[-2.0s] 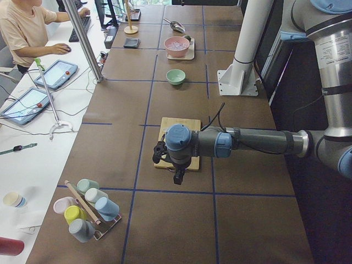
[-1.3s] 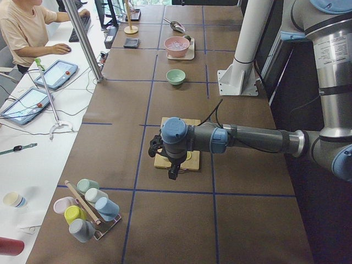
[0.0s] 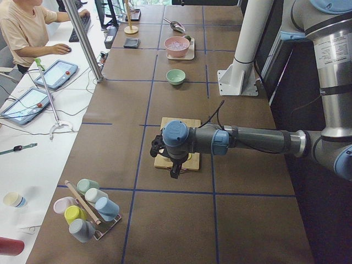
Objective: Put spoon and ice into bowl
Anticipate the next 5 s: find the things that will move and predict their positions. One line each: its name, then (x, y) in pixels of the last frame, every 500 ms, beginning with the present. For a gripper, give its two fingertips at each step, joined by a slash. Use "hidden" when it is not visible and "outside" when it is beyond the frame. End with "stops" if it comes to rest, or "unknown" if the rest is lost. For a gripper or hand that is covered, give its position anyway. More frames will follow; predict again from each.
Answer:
white spoon: hidden hidden hidden hidden hidden hidden (176, 130) (176, 130) (176, 129) (175, 124) (174, 118)
robot's left gripper: (178, 174)/(184, 156) (178, 173)/(184, 155) (177, 169)/(183, 151) (177, 151)/(181, 135) (175, 136)/(178, 123) (175, 133)/(177, 121) (178, 134)/(180, 123) (179, 133)/(180, 127) (179, 131)/(180, 129) (179, 130)/(179, 127) (178, 122)/(179, 119)

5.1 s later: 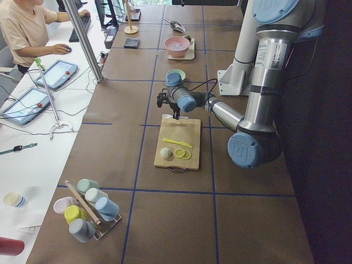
white spoon: (174, 117) (173, 95) (176, 87) (180, 81) (182, 76) stops
robot's left gripper: (178, 119)/(178, 117) (177, 91)/(177, 89) (176, 76)/(176, 74) (180, 74)/(180, 72) (180, 76)/(181, 69) (182, 78)/(182, 69) (182, 81)/(183, 72) stops
robot's right gripper: (182, 5)/(180, 2) (182, 5)/(180, 2) (182, 5)/(179, 2) (182, 5)/(179, 2) (182, 6)/(179, 2) (178, 10)/(176, 7) (171, 27)/(173, 24) (169, 37)/(174, 33) (172, 43)/(178, 39) (174, 46)/(179, 41) (175, 45)/(177, 43)

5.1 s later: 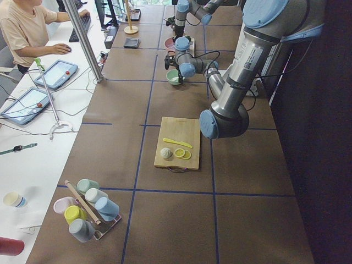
robot's left gripper: (181, 82)/(182, 73) (181, 82)/(182, 72) (180, 83)/(181, 72) (179, 87)/(180, 75) (176, 99)/(177, 87) (174, 122)/(178, 109) (165, 147)/(173, 133) (163, 166)/(171, 149) (169, 169)/(175, 152) (171, 171)/(177, 153) (175, 173)/(180, 155)
robot's right gripper: (175, 45)/(177, 43) (174, 44)/(175, 43) (177, 57)/(179, 55) (176, 70)/(177, 69) (174, 67)/(178, 64) (169, 35)/(175, 32) (172, 12)/(173, 8) (178, 1)/outside stops

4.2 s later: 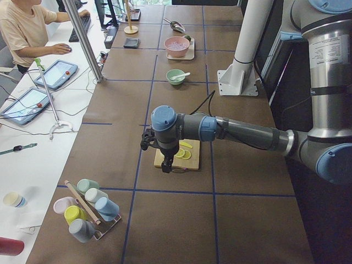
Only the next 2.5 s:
robot's left gripper: (170, 170)/(176, 152) (172, 172)/(178, 154) (176, 173)/(181, 155) stops

